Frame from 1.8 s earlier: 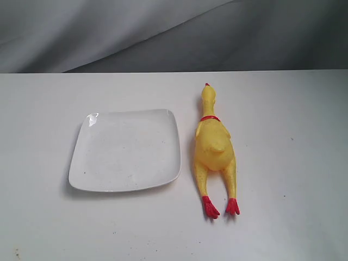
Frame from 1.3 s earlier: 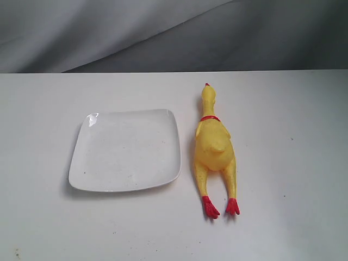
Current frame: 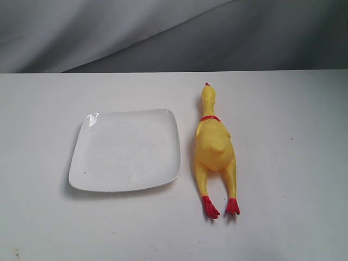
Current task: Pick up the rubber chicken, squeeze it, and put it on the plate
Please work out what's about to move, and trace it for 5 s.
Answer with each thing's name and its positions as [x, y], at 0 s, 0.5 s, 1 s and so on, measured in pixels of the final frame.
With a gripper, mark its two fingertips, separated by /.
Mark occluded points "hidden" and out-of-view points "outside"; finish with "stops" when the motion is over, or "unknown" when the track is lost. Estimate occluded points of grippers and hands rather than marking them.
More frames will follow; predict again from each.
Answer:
yellow rubber chicken: [214, 148] [214, 148] [213, 148] [211, 141] [207, 120] [202, 103] [182, 139] [172, 132] [165, 125] [162, 124] [166, 129]
left gripper: outside outside outside outside outside outside outside outside [34, 206]/[22, 260] [108, 130]/[110, 224] [130, 121]/[129, 186]
right gripper: outside outside outside [212, 170]/[222, 153] [226, 140]/[237, 122] [252, 116]/[262, 99] [239, 151]/[248, 132] [227, 148]/[238, 130] [220, 147]/[231, 128] [216, 147]/[229, 128] [218, 152]/[230, 133]

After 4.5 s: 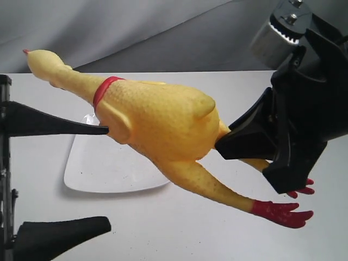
yellow rubber chicken: [162, 124] [166, 129] [169, 134] [166, 134] [165, 137] [165, 140] [167, 140] [172, 138] [175, 137] [171, 135] [171, 132]
left gripper: [108, 130]/[110, 224] [130, 121]/[129, 186] [147, 112]/[144, 157] [144, 102]/[142, 162] [146, 109]/[142, 163] [148, 115]/[142, 163] [149, 120]/[144, 160] [149, 124]/[149, 156] [148, 127]/[153, 152] [141, 98]/[157, 163] [143, 104]/[154, 151]
right gripper: [216, 147]/[229, 128] [218, 152]/[230, 133] [218, 155]/[230, 136] [215, 155]/[227, 136] [216, 154]/[228, 135] [217, 153]/[229, 135] [219, 150]/[230, 133] [221, 147]/[232, 131] [222, 145]/[233, 129] stops

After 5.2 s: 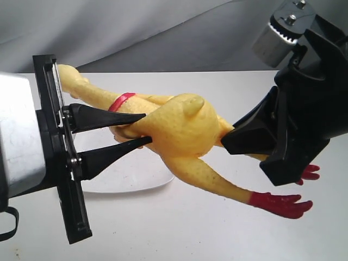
yellow rubber chicken: [172, 132] [170, 133] [155, 91] [151, 111] [146, 131] [142, 147] stops
left gripper: [146, 115]/[152, 140] [136, 83]/[160, 165] outside outside outside outside outside outside outside outside outside
right gripper: [222, 143]/[233, 127] [221, 144]/[233, 128] [193, 109]/[200, 100] [191, 107]/[194, 92] [189, 104]/[189, 83] [187, 102]/[184, 77] outside outside outside outside outside

